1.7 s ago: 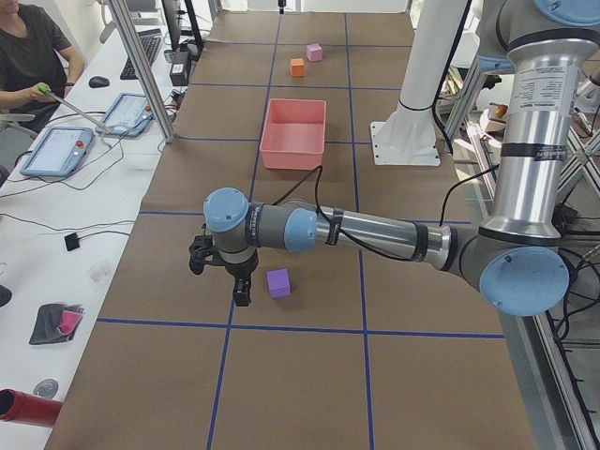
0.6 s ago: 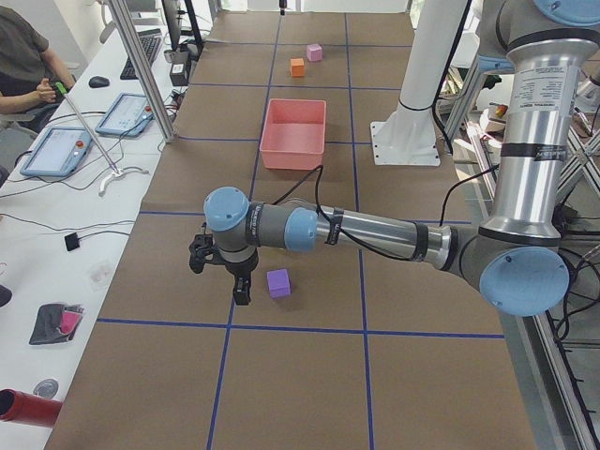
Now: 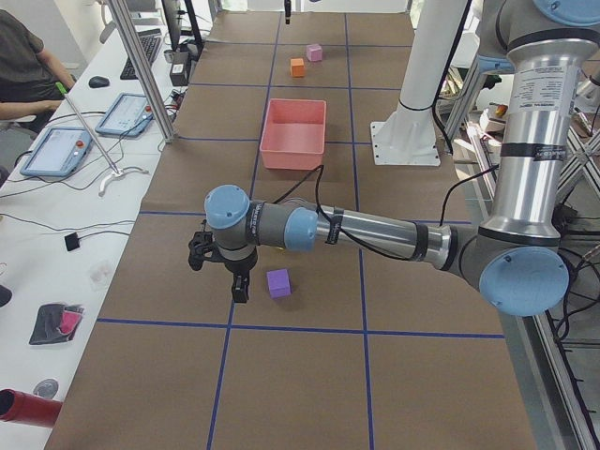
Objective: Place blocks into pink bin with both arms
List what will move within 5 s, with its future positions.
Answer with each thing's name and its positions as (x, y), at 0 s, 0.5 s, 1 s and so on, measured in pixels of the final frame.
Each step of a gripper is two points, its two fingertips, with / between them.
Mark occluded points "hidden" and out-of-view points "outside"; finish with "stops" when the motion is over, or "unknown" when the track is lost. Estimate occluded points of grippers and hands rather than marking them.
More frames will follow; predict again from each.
pink block: (314, 53) (314, 53) (314, 53) (314, 53) (314, 53) (314, 53) (310, 53) (305, 53) (296, 60) (285, 72) (289, 87)
robot's left gripper: (245, 298)/(249, 267) (242, 295)/(248, 264) (243, 295)/(248, 264) (245, 297)/(251, 266) (246, 298)/(251, 267) (246, 298)/(251, 267) (248, 286)/(255, 257) (254, 258)/(261, 233) (265, 240)/(275, 218) (271, 238)/(281, 218) (273, 240)/(283, 220)
robot's right gripper: (286, 24)/(285, 17) (300, 35)/(297, 28) (307, 41)/(303, 34) (311, 48)/(306, 41) (313, 52)/(308, 44) (314, 54)/(309, 46) (314, 54)/(311, 49) (308, 53)/(306, 48) (286, 54)/(285, 49) (280, 69)/(281, 64) (285, 87)/(286, 82)

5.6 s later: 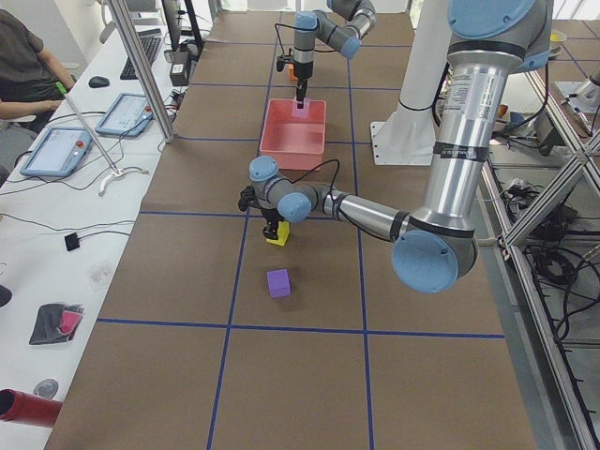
pink block: (300, 109) (299, 125) stops
yellow block: (277, 233) (277, 192) (285, 160) (293, 129) (299, 133) (303, 137) (304, 138) stops
robot's left gripper: (275, 239)/(282, 225) (278, 201)/(280, 188) (281, 138)/(278, 125) (295, 131)/(292, 120) (302, 138)/(299, 129) (305, 142)/(302, 132) (305, 142)/(302, 130) (305, 141)/(302, 128) (298, 133)/(294, 118) (276, 142)/(275, 124) (253, 205)/(262, 185)
robot's right gripper: (299, 109)/(300, 103) (303, 117)/(304, 108) (299, 106)/(302, 97) (283, 77)/(286, 68) (281, 68)/(283, 57) (285, 68)/(286, 57) (289, 69)/(289, 59) (292, 73)/(292, 62) (294, 74)/(294, 64) (292, 72)/(292, 66) (276, 71)/(278, 65)

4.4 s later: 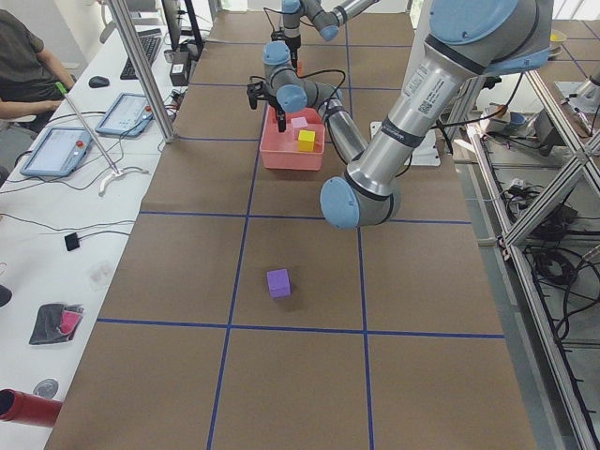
orange block: (295, 69) (288, 75) (281, 80) (294, 101) (290, 116) (284, 127) (279, 134) stops
purple block: (278, 283) (278, 283) (278, 283) (278, 283) (278, 283) (278, 283) (278, 283) (278, 283) (278, 283) (278, 277) (276, 267)
robot's left gripper: (282, 132)/(280, 115) (259, 187)/(265, 167) (238, 251)/(252, 229) (233, 272)/(249, 250) (234, 276)/(250, 253) (246, 291)/(262, 265) (266, 291)/(270, 264) (277, 288)/(274, 262) (278, 289)/(275, 264) (279, 296)/(276, 272) (276, 282)/(274, 266)
robot's right gripper: (294, 73)/(293, 66) (280, 71)/(282, 65) (278, 83)/(282, 77) (293, 105)/(296, 98) (287, 122)/(291, 116) (283, 127)/(287, 120) (281, 127)/(287, 117) (274, 115)/(281, 106) (269, 106)/(275, 97) (268, 103)/(275, 94) (264, 92)/(271, 83)

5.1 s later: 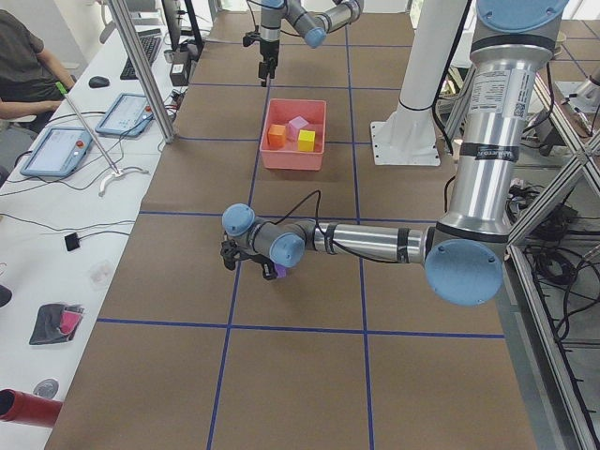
purple block: (276, 266) hidden hidden (294, 139) (297, 140) (293, 145) (286, 150) stops
robot's left gripper: (275, 277)/(272, 260) (267, 191)/(262, 177) (279, 134)/(273, 121) (293, 141)/(289, 129) (300, 147)/(295, 136) (301, 149)/(296, 136) (300, 141)/(293, 123) (294, 139)/(289, 118) (279, 196)/(284, 174) (253, 271)/(267, 245) (262, 309)/(273, 278)
robot's right gripper: (263, 89)/(270, 81) (260, 65)/(266, 57) (267, 56)/(271, 47) (268, 55)/(271, 46) (268, 55)/(271, 46) (268, 55)/(271, 46) (268, 51)/(272, 42) (275, 28)/(279, 21) (285, 16)/(286, 8) (288, 12)/(290, 5) (290, 13)/(291, 6)

